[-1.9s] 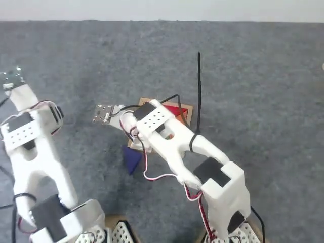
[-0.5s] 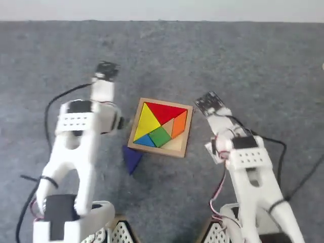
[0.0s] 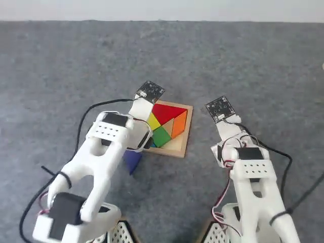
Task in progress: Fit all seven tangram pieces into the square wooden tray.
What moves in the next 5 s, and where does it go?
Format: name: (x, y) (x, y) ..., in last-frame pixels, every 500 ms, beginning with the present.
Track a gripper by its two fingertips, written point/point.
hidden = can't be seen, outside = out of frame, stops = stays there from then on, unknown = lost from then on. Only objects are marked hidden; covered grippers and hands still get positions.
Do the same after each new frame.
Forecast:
left gripper: (134, 138)/(150, 145) (136, 134)/(153, 140) (123, 148)/(139, 153) (126, 157)/(142, 164) (127, 157)/(144, 163) (128, 152)/(146, 154) (129, 148)/(146, 148) (127, 143)/(145, 145) (126, 143)/(144, 147) (128, 153)/(146, 160) (128, 153)/(146, 160)

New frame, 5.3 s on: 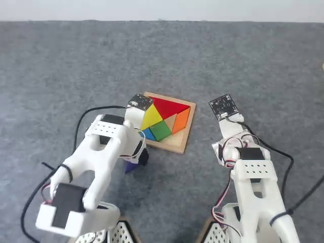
purple triangle piece: (133, 160) (133, 160) (139, 157) hidden hidden hidden (154, 156) hidden hidden hidden hidden
left gripper: (128, 154)/(146, 161) (129, 156)/(145, 165) (133, 154)/(144, 162) (154, 148)/(166, 157) (152, 150)/(162, 160) (149, 153)/(159, 162) (151, 150)/(160, 160) (159, 141)/(166, 152) (167, 132)/(172, 144) (172, 127)/(176, 139) (174, 127)/(177, 140)
right gripper: (219, 148)/(229, 143) (219, 148)/(229, 143) (219, 148)/(229, 143) (219, 148)/(229, 143) (219, 148)/(229, 143) (219, 148)/(228, 143) (222, 147)/(232, 143) (230, 146)/(240, 143) (238, 144)/(248, 143) (248, 140)/(256, 140) (259, 133)/(266, 133)

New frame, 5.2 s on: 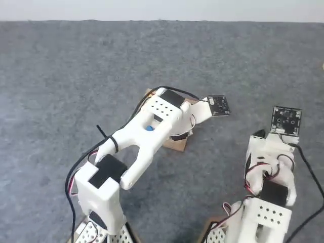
left gripper: (174, 128)/(177, 140) (175, 127)/(178, 140) (175, 122)/(178, 135) (174, 113)/(178, 125) (168, 108)/(176, 119) (145, 118)/(156, 125) (131, 131)/(143, 137) (130, 134)/(141, 139) (129, 132)/(139, 134) (128, 129)/(137, 131) (129, 131)/(137, 133)
right gripper: (263, 130)/(269, 131) (263, 130)/(269, 131) (261, 130)/(267, 131) (257, 130)/(264, 131) (255, 129)/(261, 130) (241, 134)/(248, 133) (232, 144)/(238, 142) (230, 153)/(236, 152) (229, 157)/(235, 156) stops

